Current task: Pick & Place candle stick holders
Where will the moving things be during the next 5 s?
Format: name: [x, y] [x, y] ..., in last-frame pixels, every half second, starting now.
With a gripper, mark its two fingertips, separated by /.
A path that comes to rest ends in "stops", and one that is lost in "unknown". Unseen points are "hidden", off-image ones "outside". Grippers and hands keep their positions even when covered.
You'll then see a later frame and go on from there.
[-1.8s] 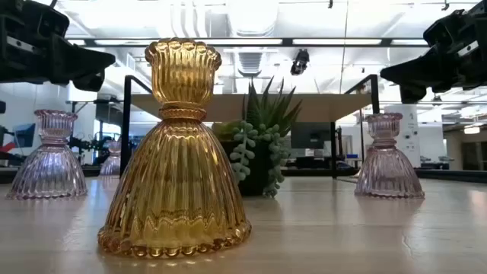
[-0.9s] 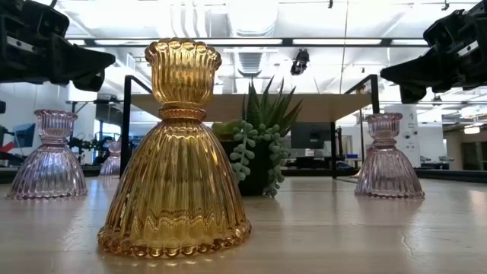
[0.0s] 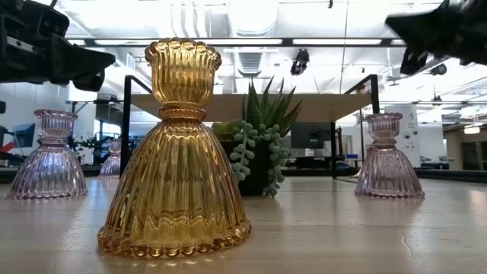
robot's right gripper: [387, 20]/[387, 20] outside outside outside [449, 20]/[449, 20] outside outside outside outside outside outside

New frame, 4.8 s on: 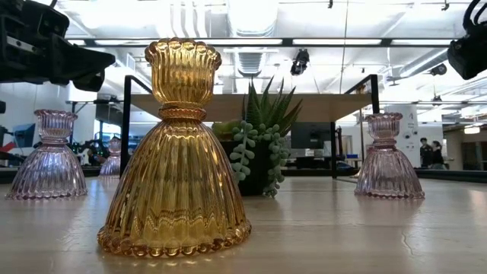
amber glass candlestick holder: hidden hidden [374, 28] [345, 38] [310, 56] [333, 78] [335, 79] [334, 80] stops
robot's right gripper: outside outside [429, 5]/[428, 7] [341, 28]/[341, 29] [315, 49]/[315, 50] [335, 74]/[335, 74] [336, 74]/[336, 74] [328, 74]/[328, 77] [328, 76]/[329, 80] [328, 71]/[329, 78] [318, 38]/[321, 47]

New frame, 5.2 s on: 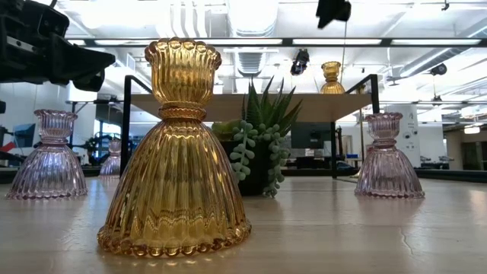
pink glass candlestick holder: [388, 157] [388, 157] [388, 157] [388, 157] [388, 157] [388, 157] [388, 157] [388, 157] [386, 156] [377, 125] [345, 58]
robot's right gripper: [318, 17]/[319, 27] outside [408, 14]/[404, 20] [457, 97]/[445, 100] [446, 159]/[440, 154] [419, 141]/[419, 145] [390, 138]/[393, 141] [374, 143]/[378, 148] [361, 144]/[366, 149] [363, 140]/[364, 144] [329, 23]/[330, 33]

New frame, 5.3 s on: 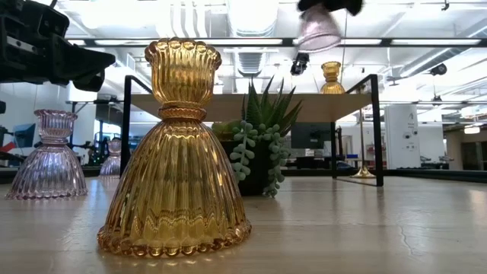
pink glass candlestick holder: [318, 22] [305, 38] [292, 54] [285, 67] [286, 82] [288, 82] [290, 81] [293, 78] [293, 79] [287, 82] [287, 82]
robot's right gripper: [299, 11]/[302, 18] [272, 33]/[273, 37] [274, 50]/[273, 54] [275, 60]/[272, 64] [276, 78]/[273, 81] [278, 79]/[276, 83] [280, 79]/[276, 85] [282, 68]/[279, 73] [283, 69]/[280, 75] [286, 72]/[283, 79] [290, 65]/[286, 76]

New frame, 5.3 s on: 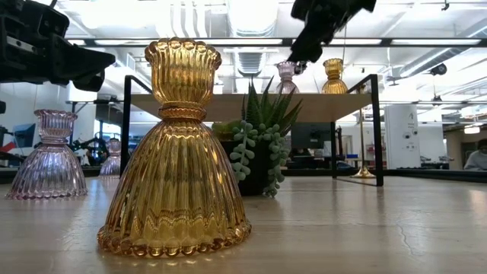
pink glass candlestick holder: [287, 82] [287, 82] [287, 82] [287, 82] [287, 82] [287, 82] [289, 82] [291, 82] [294, 82] stops
robot's right gripper: [291, 50]/[288, 61] [320, 46]/[319, 53] [325, 59]/[325, 61] [328, 64]/[327, 66] [324, 58]/[324, 60] [293, 47]/[293, 49] [284, 58]/[284, 60] [290, 65]/[289, 67] [293, 67]/[293, 69] [295, 61]/[294, 62] [283, 16]/[283, 18]

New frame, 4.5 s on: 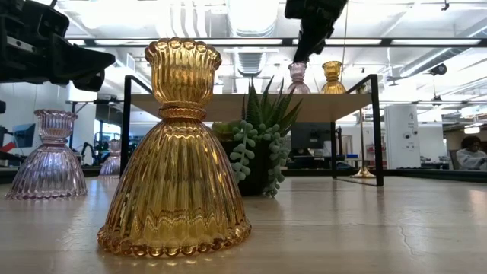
robot's left gripper: [115, 69]/[115, 69] [115, 69]/[115, 69] [115, 69]/[114, 69] [115, 69]/[115, 69] [116, 67]/[115, 67] [109, 59]/[108, 58] [104, 41]/[103, 41] stops
robot's right gripper: [295, 61]/[294, 62] [283, 16]/[283, 18] outside outside outside outside [329, 68]/[329, 68] [299, 132]/[295, 134] [264, 88]/[241, 112] [233, 13]/[230, 40] outside/[210, 26]

